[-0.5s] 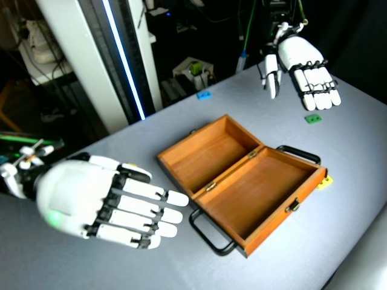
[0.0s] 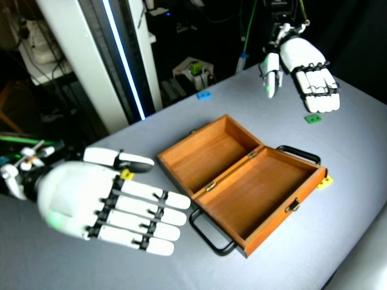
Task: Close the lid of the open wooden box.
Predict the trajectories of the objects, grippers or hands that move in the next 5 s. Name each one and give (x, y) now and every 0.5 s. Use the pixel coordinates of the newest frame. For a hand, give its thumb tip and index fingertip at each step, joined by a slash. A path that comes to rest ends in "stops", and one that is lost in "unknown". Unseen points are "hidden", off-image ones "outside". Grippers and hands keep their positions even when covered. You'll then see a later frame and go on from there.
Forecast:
wooden box with hinged lid: (240, 182) (240, 182) (240, 182) (240, 182) (239, 180) (235, 178) (231, 170) (225, 151) (218, 133) (217, 123) (218, 115)
left robot hand: (153, 163)/(189, 203) (161, 179)/(196, 221) (169, 194)/(204, 240) (176, 205)/(210, 254) (180, 198)/(213, 250) (181, 196)/(213, 250) (179, 185)/(212, 236) (173, 160)/(212, 205) (167, 136)/(211, 175) (160, 115)/(206, 144) (153, 94)/(200, 112)
right robot hand: (270, 97)/(313, 111) (270, 112)/(310, 129) (270, 128)/(307, 147) (270, 140)/(304, 161) (268, 138)/(305, 159) (265, 137)/(301, 157) (264, 131)/(301, 152) (260, 117)/(300, 139) (256, 103)/(299, 125) (254, 93)/(296, 119) (253, 83)/(293, 114)

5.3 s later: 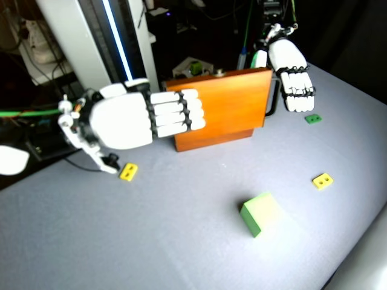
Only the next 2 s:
left robot hand: (148, 82)/(197, 94) (154, 94)/(202, 111) (160, 106)/(206, 127) (162, 106)/(209, 128) (163, 106)/(211, 128)
right robot hand: (252, 77)/(291, 111) (254, 83)/(286, 111) (254, 91)/(282, 108) (272, 83)/(320, 89) (287, 77)/(351, 73)

